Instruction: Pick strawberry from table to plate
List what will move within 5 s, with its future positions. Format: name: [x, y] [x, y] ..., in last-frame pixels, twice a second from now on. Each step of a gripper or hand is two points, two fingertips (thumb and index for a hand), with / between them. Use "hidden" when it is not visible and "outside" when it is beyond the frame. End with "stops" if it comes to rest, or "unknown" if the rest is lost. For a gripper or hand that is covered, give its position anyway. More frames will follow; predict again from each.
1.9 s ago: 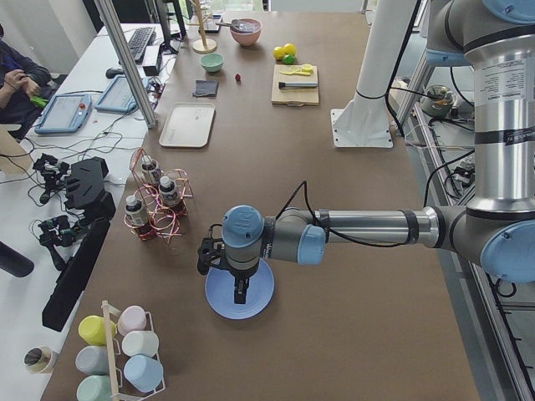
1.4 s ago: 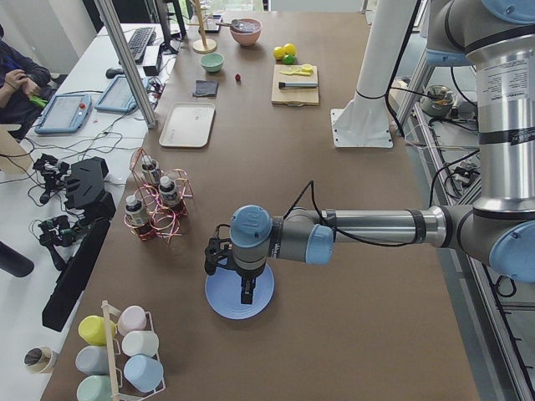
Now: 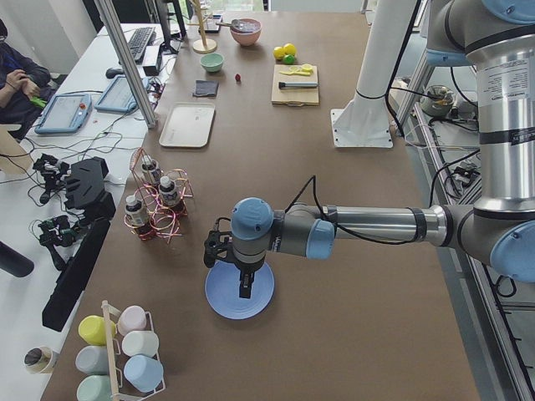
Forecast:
left gripper: [245, 297]/[245, 292] [242, 294]/[242, 288] [235, 289]/[235, 284] [225, 283]/[226, 278] [215, 277]/[216, 272] [218, 300]/[219, 294] [222, 325]/[223, 319] [225, 344]/[226, 337] [224, 341]/[225, 332] [224, 337]/[225, 326] [223, 332]/[225, 320]

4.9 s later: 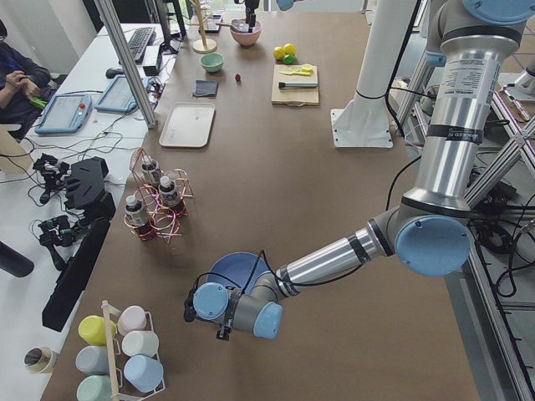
blue plate: [240, 286] [239, 278] [238, 266] [238, 223] [241, 182] [247, 144] [251, 132] [253, 124] stops
left gripper: [223, 334]/[225, 322] [222, 324]/[224, 313] [222, 310]/[223, 300] [222, 257]/[223, 250] [226, 207]/[228, 202] [236, 161]/[237, 157] [240, 147]/[241, 143] [243, 138]/[244, 135] [236, 144]/[237, 140] [228, 186]/[229, 181] [219, 252]/[221, 247]
right gripper: [250, 33]/[250, 29] [250, 32]/[250, 29] [249, 32]/[249, 28] [249, 32]/[249, 28] [249, 32]/[249, 28] [249, 32]/[249, 28] [249, 32]/[249, 28] [249, 32]/[249, 28] [246, 45]/[246, 41] [242, 57]/[242, 53] [238, 69]/[238, 64]

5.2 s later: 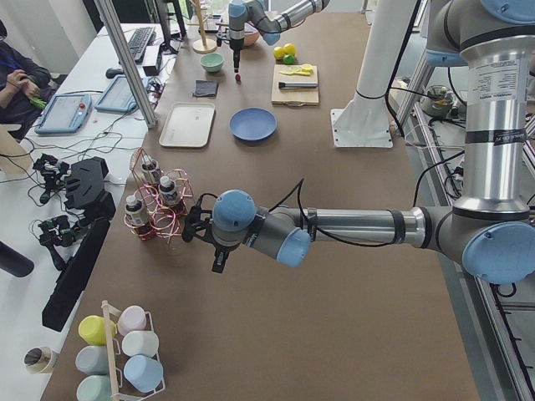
left gripper: [217, 272]/[218, 267] [217, 277]/[218, 271] [217, 280]/[218, 274] [218, 281]/[219, 275] [218, 282]/[219, 276] [220, 286]/[221, 280] [224, 294]/[225, 288] [227, 299]/[228, 293] [229, 301]/[231, 295] [236, 301]/[237, 295] [235, 301]/[236, 295]
right gripper: [237, 73]/[237, 68] [237, 77]/[237, 72] [237, 80]/[237, 76] [237, 81]/[237, 76] [237, 81]/[237, 77] [240, 87]/[240, 84] [249, 104]/[250, 100] [257, 116]/[258, 113] [263, 123]/[264, 120] [261, 124]/[261, 121] [258, 125]/[258, 122]

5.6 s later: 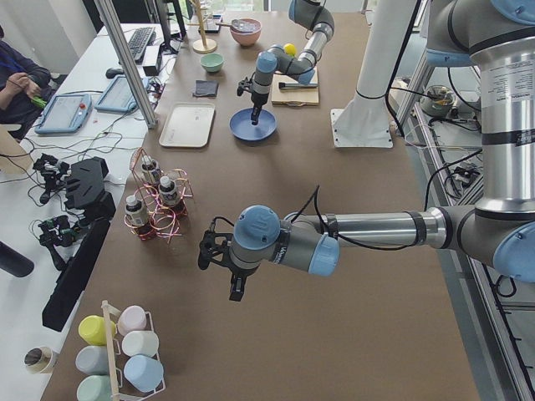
left gripper: [235, 301]/[236, 295] [235, 301]/[236, 295] [235, 301]/[236, 295] [235, 300]/[236, 294] [236, 301]/[237, 295] [238, 304]/[239, 298] [244, 317]/[245, 311] [251, 331]/[252, 324] [257, 339]/[258, 332] [258, 335]/[258, 329] [258, 330]/[258, 324]
right gripper: [254, 125]/[254, 122] [253, 126]/[253, 123] [248, 112]/[248, 108] [238, 73]/[238, 68] [233, 52]/[233, 47] outside outside outside outside outside outside
hand on the left: [25, 76]/[29, 81] [26, 76]/[30, 81] [26, 76]/[30, 81] [27, 77]/[31, 82] [28, 78]/[31, 83] [29, 79]/[32, 84] [21, 78]/[23, 83] [13, 77]/[15, 83] [16, 80]/[20, 86] [23, 90]/[27, 95] [29, 98]/[34, 103]
hand on the right: [26, 90]/[31, 98] [26, 90]/[31, 98] [26, 91]/[32, 98] [27, 91]/[32, 98] [27, 92]/[32, 99] [28, 93]/[32, 99] [17, 81]/[23, 87] [8, 71]/[16, 77] [11, 72]/[20, 79] [12, 59]/[20, 62] [12, 48]/[19, 49]

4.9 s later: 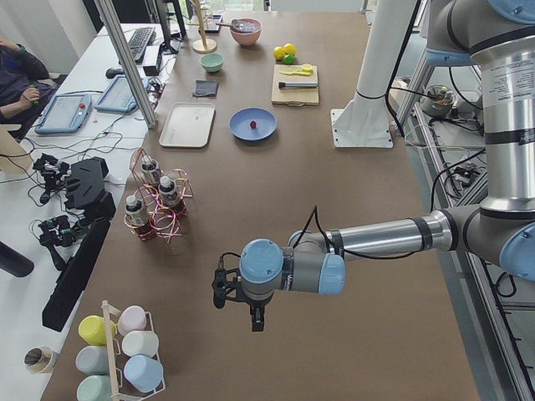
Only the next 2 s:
hand on the left: [28, 98]/[33, 103] [32, 97]/[38, 102] [36, 96]/[43, 102] stops
hand on the right: [13, 48]/[20, 48] [10, 50]/[17, 51] [7, 52]/[15, 55] stops

